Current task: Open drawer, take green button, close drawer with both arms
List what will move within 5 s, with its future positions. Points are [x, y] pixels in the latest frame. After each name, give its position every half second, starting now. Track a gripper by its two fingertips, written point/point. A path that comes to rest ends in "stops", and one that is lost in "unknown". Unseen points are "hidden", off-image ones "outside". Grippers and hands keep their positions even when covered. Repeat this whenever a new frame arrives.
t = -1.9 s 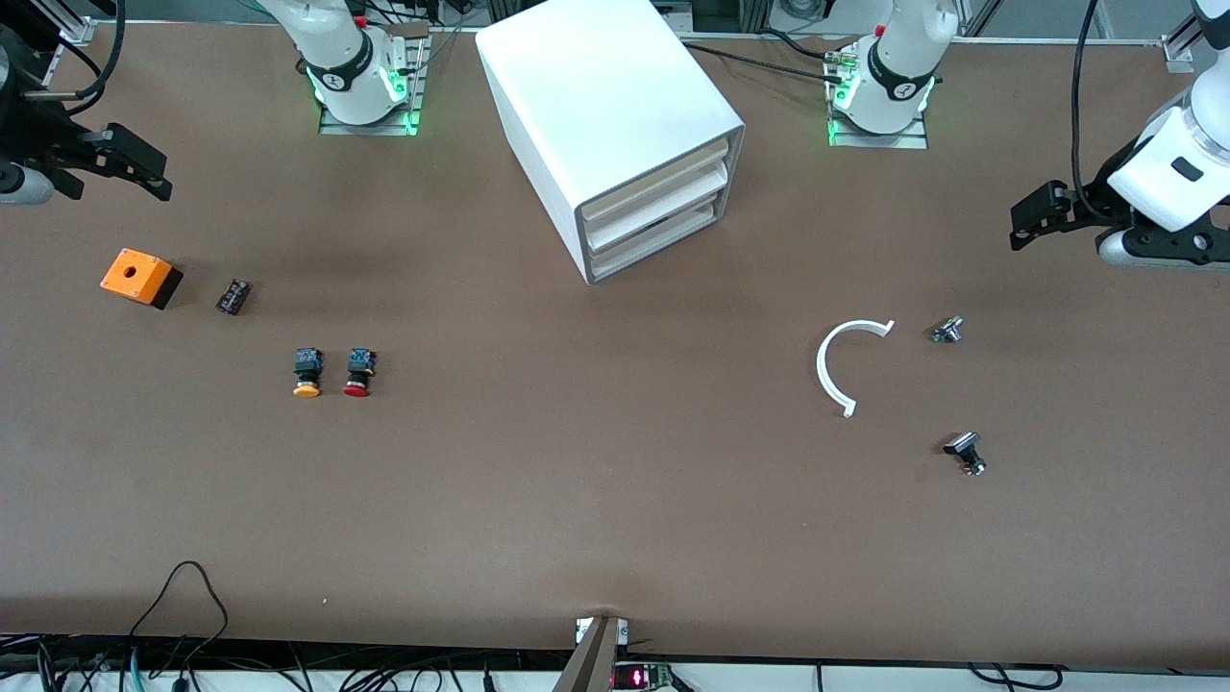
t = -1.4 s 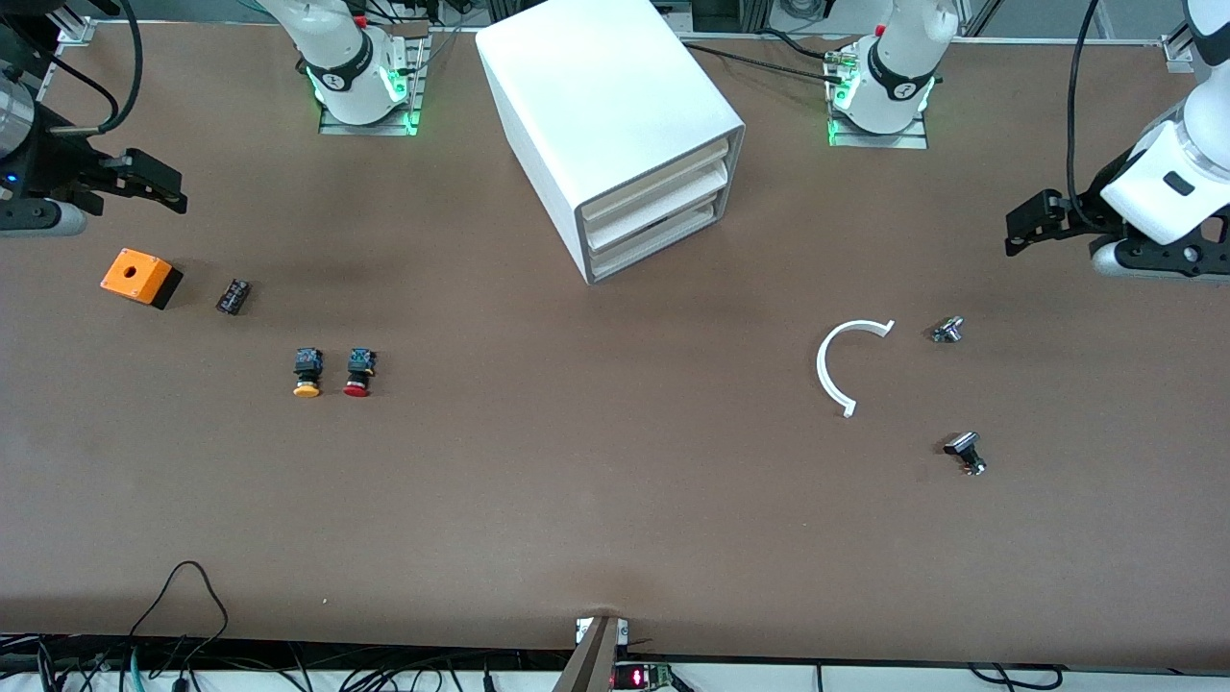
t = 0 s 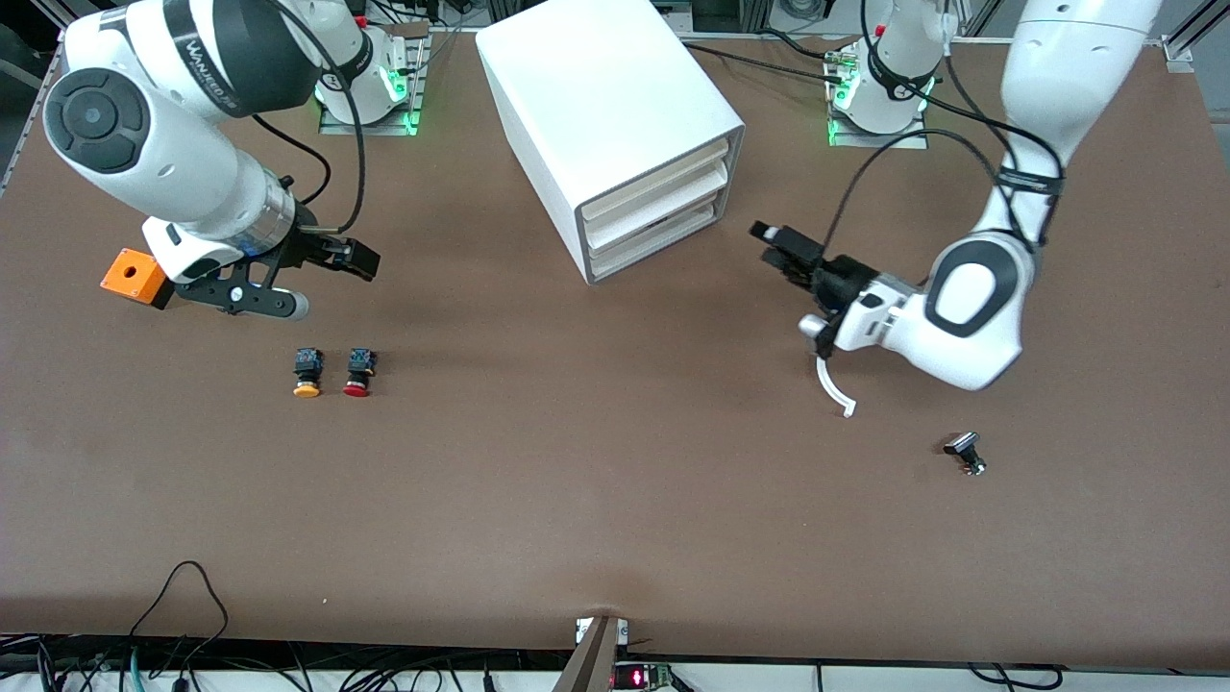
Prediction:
white bottom drawer: [632, 194] [632, 194] [632, 194] [632, 194] [632, 194] [634, 197] [649, 222] [666, 252] [670, 259] stops
robot's left gripper: [754, 227]/[764, 252] [689, 234]/[693, 258] [683, 221]/[685, 242] [686, 211]/[687, 229] [676, 201]/[678, 217] [676, 206]/[676, 210] [696, 245]/[697, 249] [715, 287]/[716, 291] [724, 297]/[727, 315] [767, 300]/[772, 318] [789, 292]/[810, 301]
robot's right gripper: [301, 262]/[366, 274] [343, 269]/[406, 286] [408, 264]/[468, 287] [473, 266]/[530, 295] [524, 268]/[579, 300] [552, 273]/[605, 306] [598, 279]/[645, 317] [637, 276]/[680, 313] [652, 273]/[691, 311] [670, 280]/[706, 316] [679, 282]/[712, 316]

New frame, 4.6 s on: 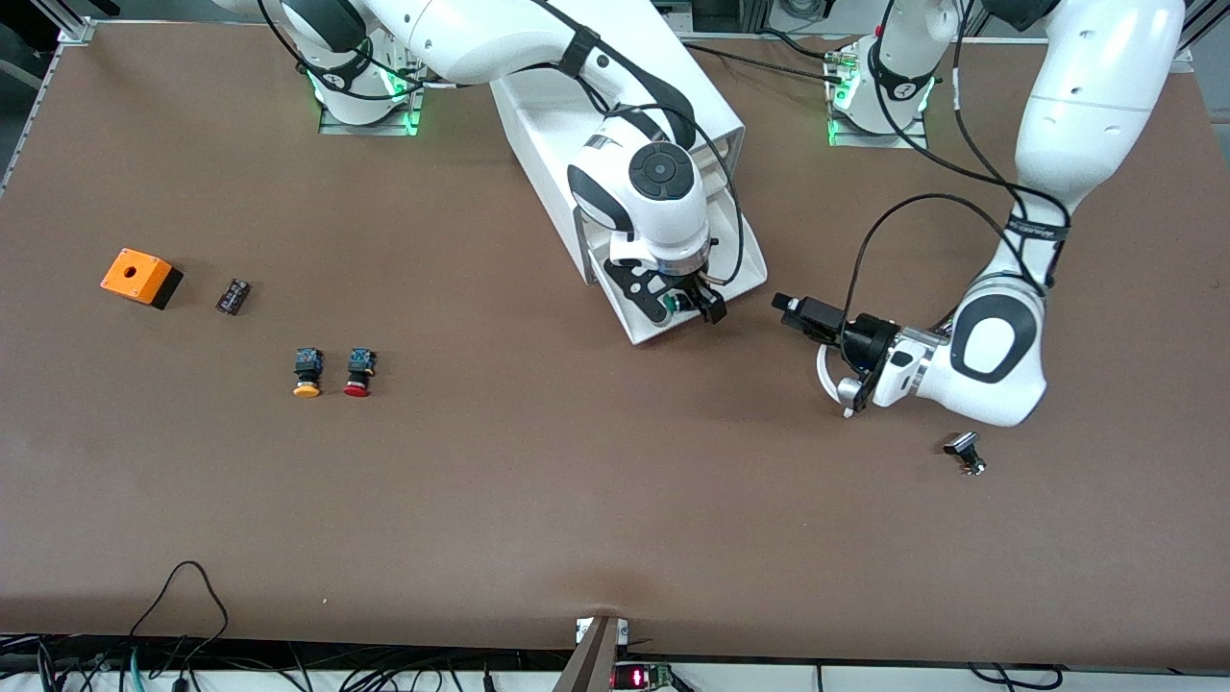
white bottom drawer: [673, 263] [673, 263] [673, 263] [673, 263] [673, 263] [673, 263] [673, 263] [673, 263] [663, 245] [651, 224] [639, 204]
green push button: [675, 302] [675, 300] [674, 300] [651, 311] [577, 344] [491, 372] [424, 387] [397, 384] stops
robot's left gripper: [773, 299]/[782, 315] [793, 295]/[817, 301] [804, 298]/[851, 295] [811, 304]/[874, 303] [836, 336]/[899, 327] [770, 362]/[823, 344] [721, 350]/[767, 333] [690, 331]/[734, 313] [681, 303]/[726, 287] [666, 282]/[710, 266] [650, 260]/[693, 242]
robot's right gripper: [672, 281]/[707, 316] [681, 285]/[711, 315] [687, 292]/[699, 304] [659, 308]/[674, 319] [581, 334]/[602, 338] [467, 385]/[488, 383] [417, 384]/[435, 381] [389, 374]/[407, 372] [380, 372]/[405, 370] [350, 395]/[402, 388] [284, 385]/[344, 378]

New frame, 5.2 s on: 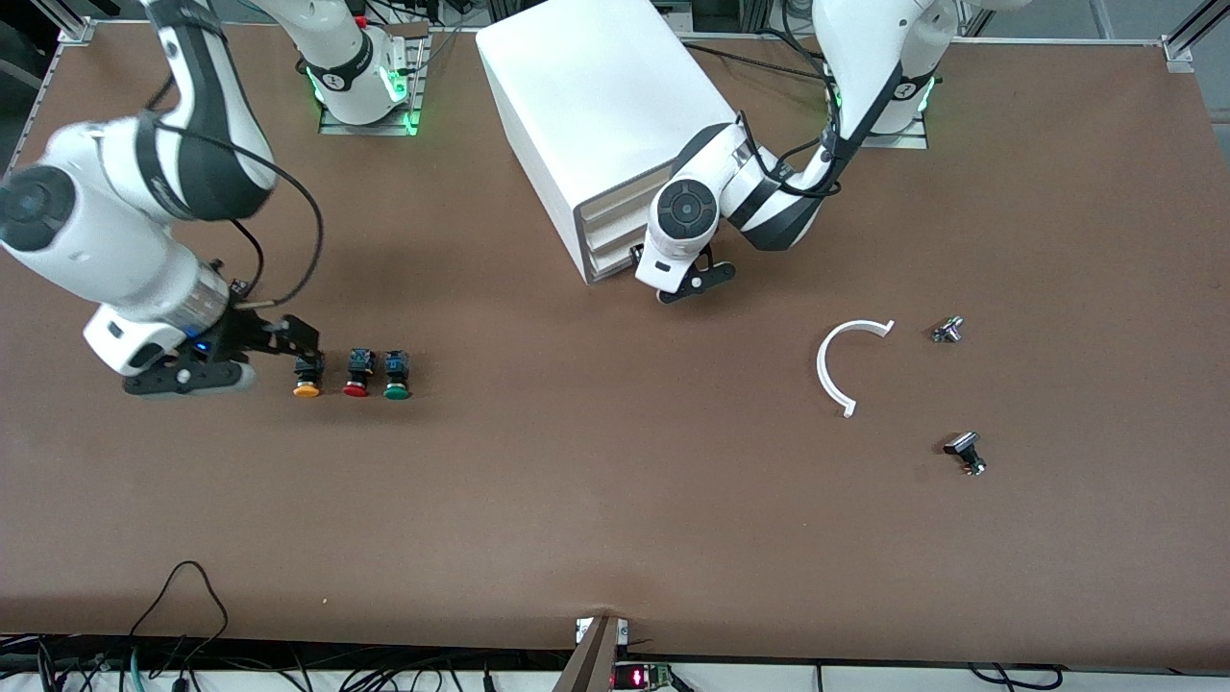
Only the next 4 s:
robot's left gripper: [648, 255]/[691, 237] [640, 244]/[683, 226] [639, 242]/[682, 224] [639, 242]/[682, 224] [667, 251]/[715, 232] [742, 287]/[800, 270] [895, 282]/[968, 283] [988, 277]/[1057, 282] [1020, 269]/[1094, 271]
robot's right gripper: [249, 366]/[312, 360] [170, 309]/[242, 306] [129, 238]/[207, 241] [134, 215]/[211, 221] [133, 216]/[210, 222] [142, 241]/[217, 247] [129, 241]/[204, 248] [123, 240]/[200, 244] [117, 230]/[195, 234]

